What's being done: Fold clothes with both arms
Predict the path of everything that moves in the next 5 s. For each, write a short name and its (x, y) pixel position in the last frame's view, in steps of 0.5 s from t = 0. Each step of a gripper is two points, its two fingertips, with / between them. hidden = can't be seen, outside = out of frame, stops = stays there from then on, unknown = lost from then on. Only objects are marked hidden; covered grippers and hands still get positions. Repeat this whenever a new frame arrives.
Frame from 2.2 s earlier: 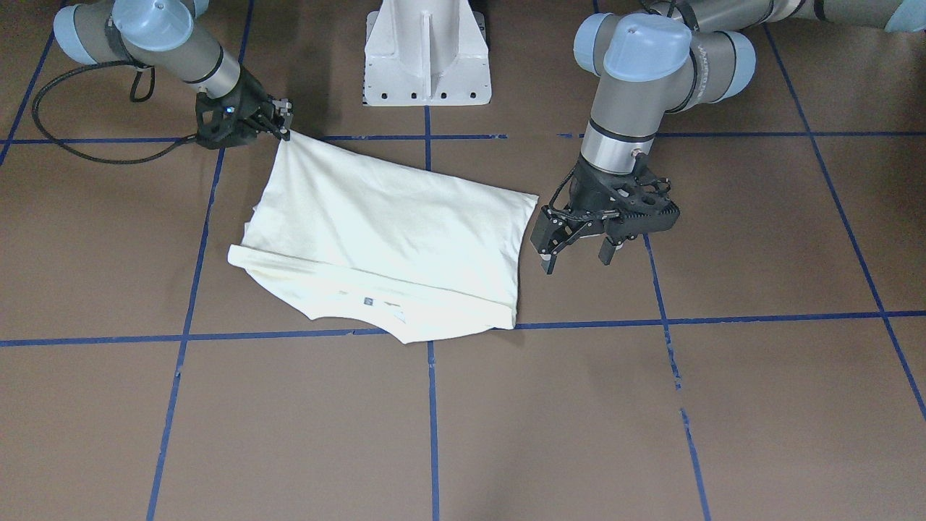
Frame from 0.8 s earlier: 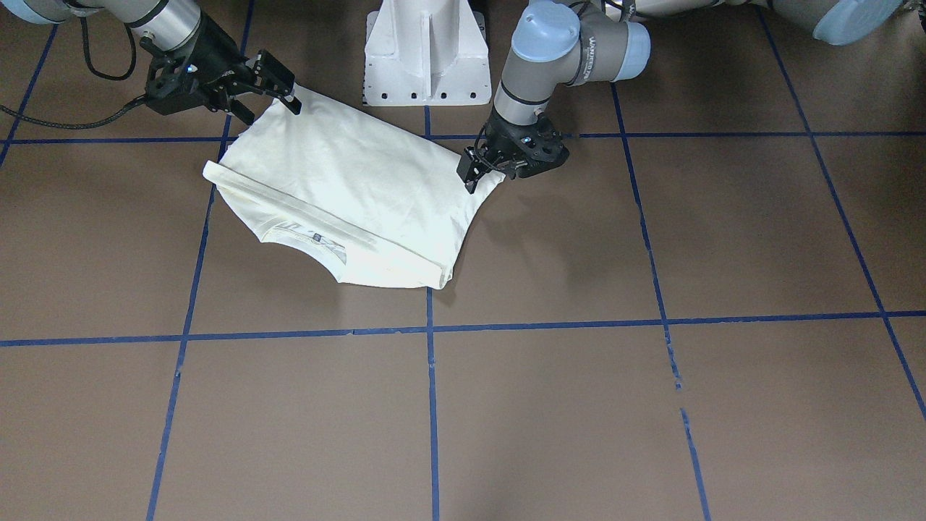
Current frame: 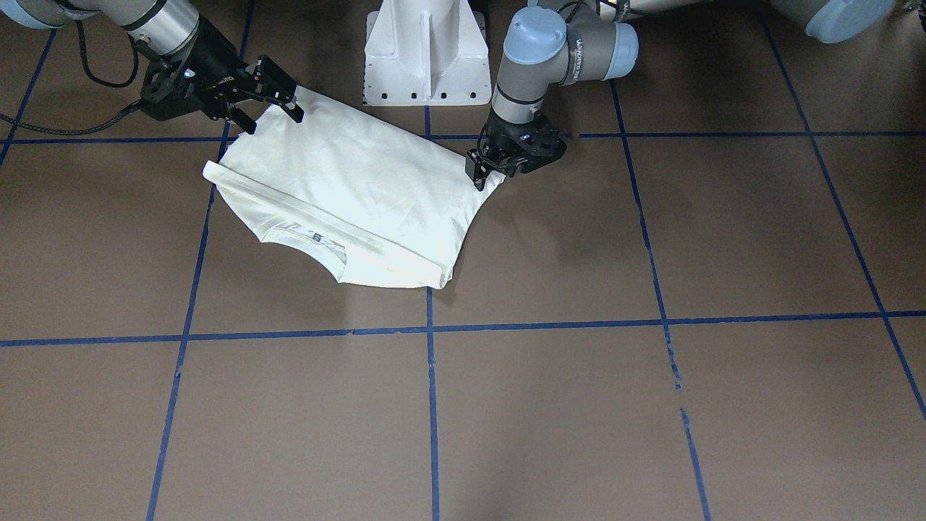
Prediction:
white T-shirt: (356, 194) (356, 194) (356, 194) (356, 194) (356, 194) (356, 194) (356, 194) (356, 194) (356, 194) (365, 200) (385, 214)
robot's left gripper: (508, 176)/(479, 189) (506, 176)/(480, 187) (493, 178)/(484, 181) (492, 179)/(490, 180) (507, 172)/(481, 183) (513, 166)/(476, 183) (513, 167)/(477, 183) (502, 172)/(483, 181) (491, 177)/(491, 177) (498, 187)/(498, 187) (522, 232)/(521, 232)

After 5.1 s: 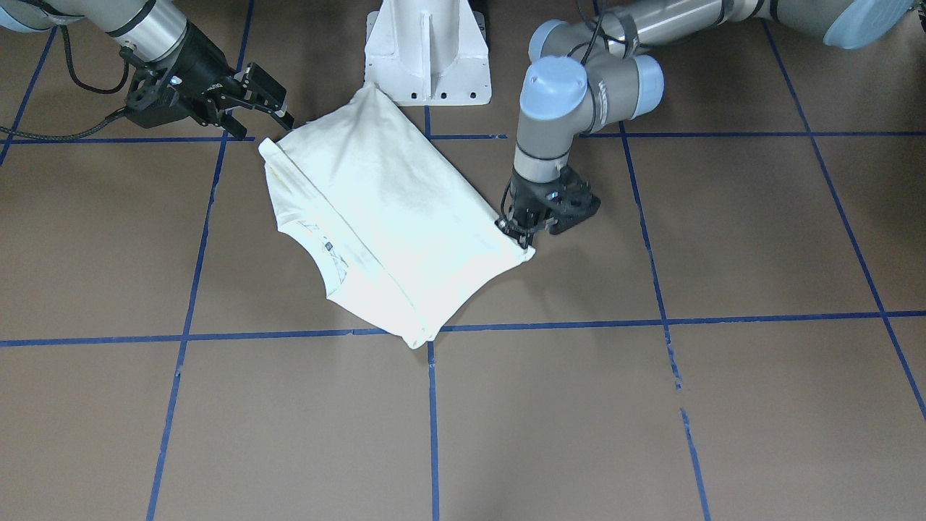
white T-shirt: (389, 217) (410, 255) (421, 274) (426, 282) (430, 289) stops
robot's left gripper: (523, 248)/(523, 248) (524, 337)/(524, 337) (513, 390)/(512, 390) (525, 400)/(523, 401) (578, 394)/(537, 407) (621, 332)/(566, 342) (625, 243)/(570, 245) (615, 227)/(560, 228) (607, 223)/(552, 224) (603, 222)/(549, 222) (593, 218)/(540, 219)
robot's right gripper: (292, 128)/(248, 138) (286, 132)/(242, 141) (284, 134)/(240, 142) (283, 139)/(239, 147) (280, 154)/(235, 158) (318, 176)/(268, 176) (378, 187)/(328, 185) (395, 188)/(348, 186) (388, 187)/(342, 182) (384, 186)/(338, 180) (376, 189)/(329, 182)

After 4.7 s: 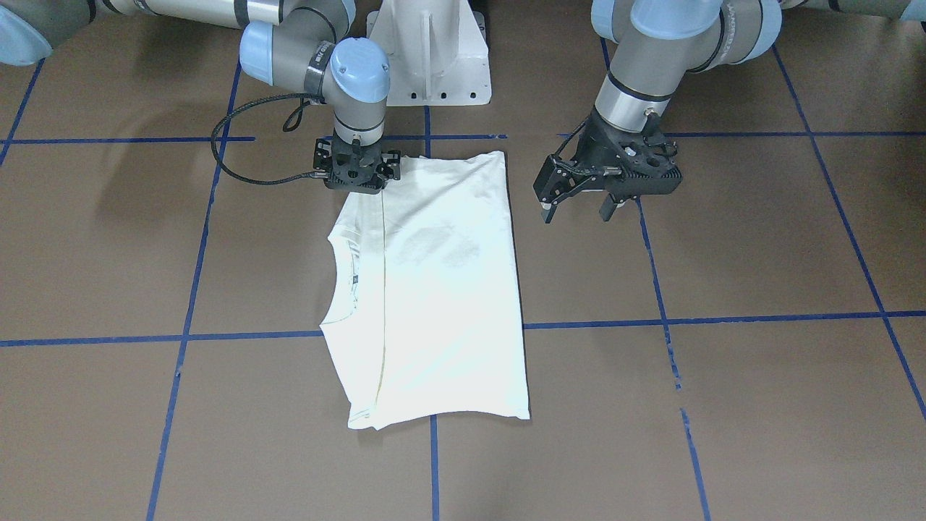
robot's left gripper: (600, 220)/(546, 221) (590, 216)/(536, 218) (580, 213)/(528, 214) (576, 211)/(524, 213) (573, 209)/(521, 211) (567, 206)/(516, 208) (523, 177)/(481, 188) (498, 157)/(465, 172) (496, 159)/(467, 173) (491, 159)/(466, 171) (481, 165)/(477, 167)
robot's right gripper: (382, 186)/(336, 180) (371, 190)/(325, 183) (361, 197)/(315, 188) (351, 203)/(304, 193) (320, 214)/(270, 204) (336, 216)/(283, 211) (368, 195)/(314, 198) stops

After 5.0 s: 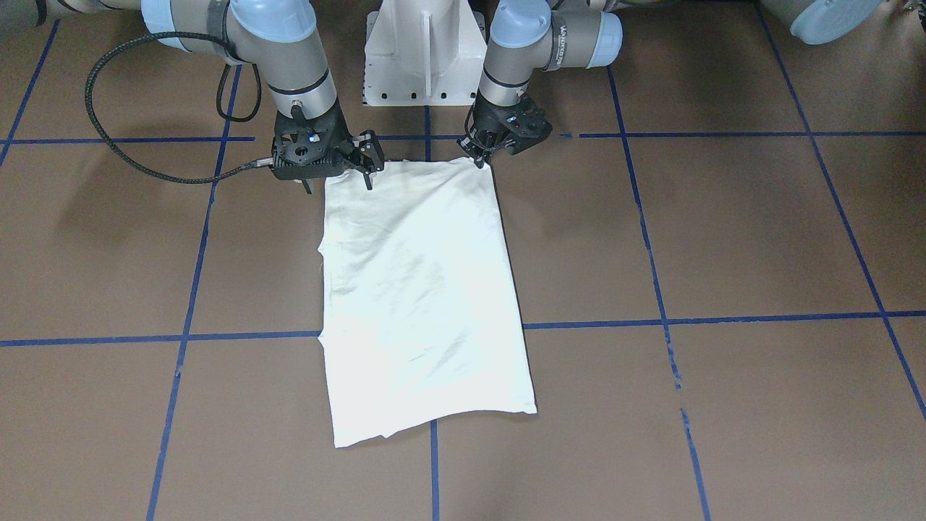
white T-shirt: (421, 292) (421, 291) (421, 291) (422, 290) (422, 289) (422, 289) (422, 289) (422, 289) (423, 286) (424, 283) (426, 274)
robot's left gripper: (482, 165)/(476, 168) (478, 161)/(477, 162) (477, 158)/(476, 158) (480, 157)/(479, 158) (479, 157)/(478, 158) (479, 157)/(477, 157) (479, 157)/(478, 157) (479, 157)/(478, 157) (480, 158)/(479, 158) (479, 156)/(478, 157) (481, 133)/(480, 133)
robot's right gripper: (369, 188)/(315, 192) (369, 188)/(314, 191) (385, 178)/(337, 171) (390, 177)/(350, 163) (382, 188)/(344, 171) (377, 189)/(340, 171) (374, 189)/(337, 170) (370, 188)/(343, 174) (365, 184)/(355, 179) (364, 179)/(362, 179) (369, 164)/(367, 163)

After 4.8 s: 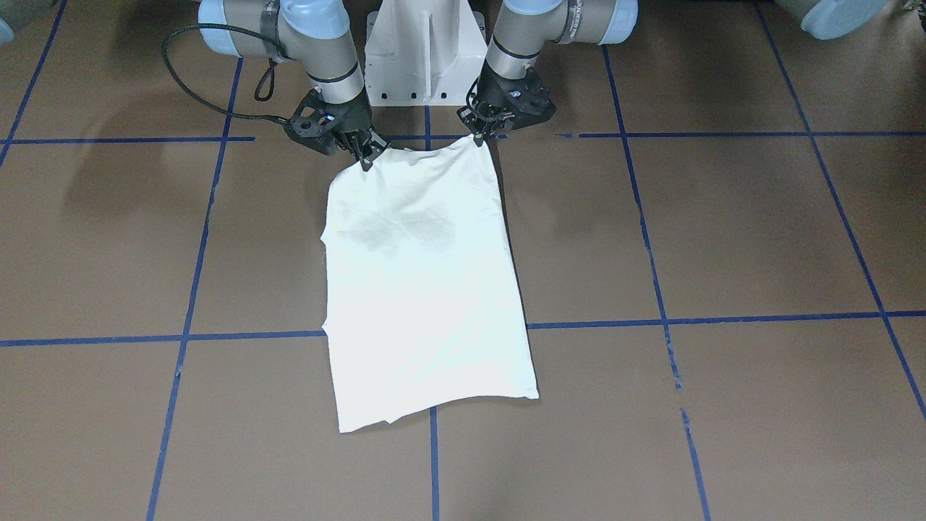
white T-shirt: (424, 281) (429, 260) (434, 240) (439, 245) (444, 273) (444, 291) (441, 300) (441, 300) (441, 300) (441, 300) (443, 288)
robot's left gripper: (479, 145)/(478, 145) (484, 101)/(482, 101) (482, 90)/(481, 90) (500, 128)/(499, 128) (514, 241)/(513, 241) (548, 312)/(540, 314) (575, 319)/(528, 328) (543, 295)/(501, 295) (512, 281)/(474, 275) (493, 257)/(456, 246) (489, 213)/(456, 200)
robot's right gripper: (368, 170)/(367, 169) (372, 136)/(370, 135) (380, 128)/(378, 127) (381, 190)/(379, 190) (393, 282)/(392, 281) (388, 337)/(377, 332) (375, 364)/(329, 345) (342, 382)/(289, 363) (301, 386)/(244, 366) (296, 387)/(238, 366) (290, 389)/(232, 369)

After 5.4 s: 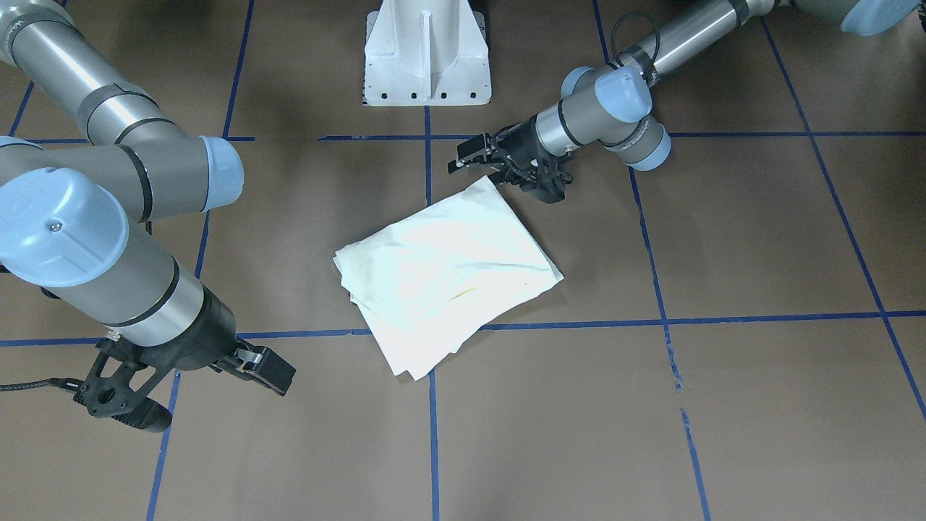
robot's left gripper: (481, 186)/(449, 172) (537, 176)/(507, 161) (685, 232)/(652, 217) (913, 279)/(862, 270) outside outside outside outside outside outside outside
robot's right gripper: (286, 389)/(228, 369) (268, 373)/(211, 355) (161, 366)/(98, 357) outside outside outside outside outside outside stops

